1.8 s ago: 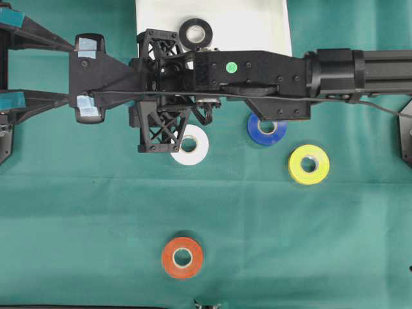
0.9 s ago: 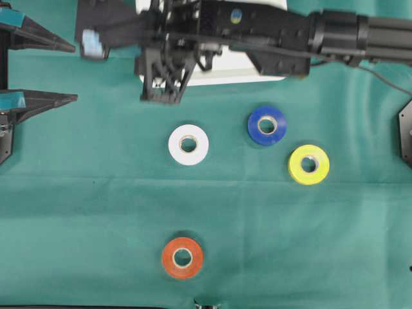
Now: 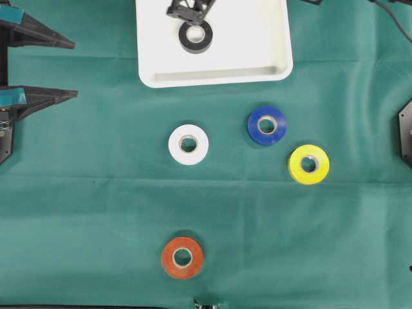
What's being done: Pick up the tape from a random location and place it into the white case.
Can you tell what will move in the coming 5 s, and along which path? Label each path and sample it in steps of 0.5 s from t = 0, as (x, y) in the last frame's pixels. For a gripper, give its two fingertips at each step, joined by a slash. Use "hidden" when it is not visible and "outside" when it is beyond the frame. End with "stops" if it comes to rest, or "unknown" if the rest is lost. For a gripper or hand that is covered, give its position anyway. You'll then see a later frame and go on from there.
robot's right gripper: outside outside outside outside (223, 26)/(231, 13) (227, 39)/(234, 27) (227, 41)/(233, 29) (224, 45)/(236, 23) (221, 48)/(239, 15) (230, 10)/outside outside

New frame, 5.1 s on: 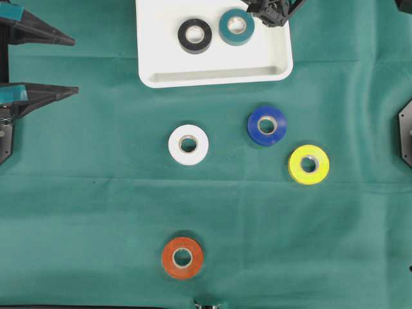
robot's left gripper: (77, 39)/(80, 97) (77, 39)/(80, 97) (77, 39)/(80, 97) (77, 39)/(80, 97) (76, 39)/(80, 97) (76, 39)/(79, 97) (76, 39)/(79, 97) (76, 40)/(79, 97) (76, 39)/(80, 97) (80, 61)/(76, 121) (81, 132)/(56, 194)
robot's right gripper: outside (220, 43)/outside (211, 111)/(220, 63) (212, 113)/(221, 65) (252, 106)/(260, 54) (326, 98)/(332, 44) (350, 103)/(354, 53) stops

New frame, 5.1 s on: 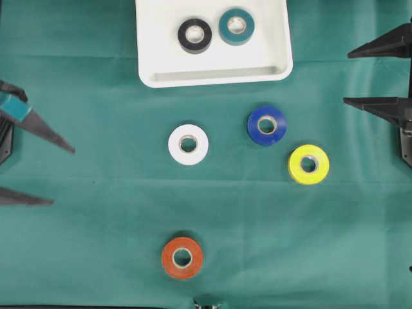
robot's left gripper: (80, 144)/(51, 205) (81, 150)/(51, 211) (111, 153)/(85, 214) (168, 167)/(145, 229) (193, 175)/(171, 238) (194, 177)/(172, 240) (201, 185)/(181, 243) (200, 207)/(176, 265) (202, 207)/(178, 265) (201, 207)/(178, 262) (197, 206)/(177, 256)

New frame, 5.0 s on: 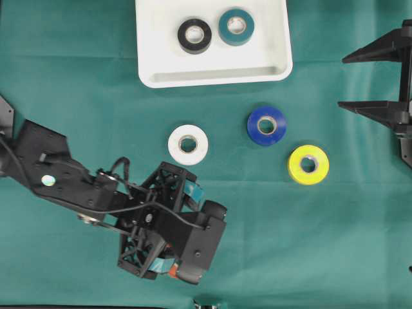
orange-red tape roll: (182, 257) (182, 257) (182, 257) (182, 257) (181, 252) (182, 250) (181, 253) (180, 259) (176, 263) (169, 264) (167, 265)
robot's left gripper: (197, 206)/(177, 256) (203, 216)/(183, 262) (201, 215)/(183, 258) (202, 216)/(182, 255) (196, 225)/(185, 247) (192, 233)/(188, 242) (194, 233)/(190, 242) (193, 238)/(187, 248) (192, 244)/(186, 255) (182, 243)/(174, 256) (182, 243)/(174, 256)

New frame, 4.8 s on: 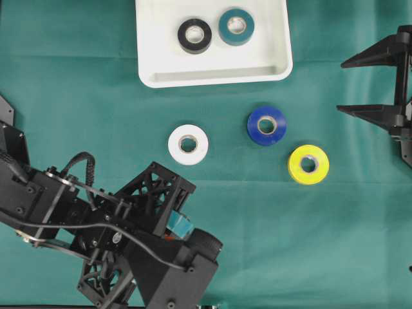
orange-red tape roll: (167, 265) (167, 265) (167, 264) (192, 195) (190, 129) (188, 62) (186, 8) (184, 13) (181, 20) (175, 29) (168, 33)
robot's left gripper: (182, 243)/(174, 257) (182, 243)/(174, 257) (182, 243)/(174, 257) (204, 175)/(199, 189) (210, 72)/(208, 85) outside/(196, 8) outside outside outside/(180, 5) (175, 12)/(176, 22) (167, 12)/(169, 21)

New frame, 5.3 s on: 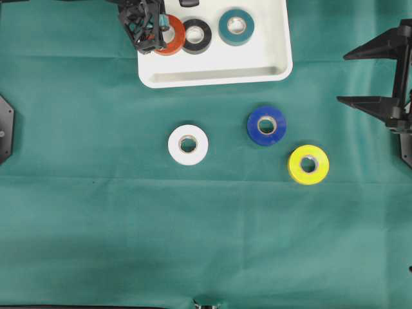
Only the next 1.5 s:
robot's left gripper: (165, 15)/(167, 24) (166, 15)/(167, 24) outside/(175, 38) outside/(175, 39)

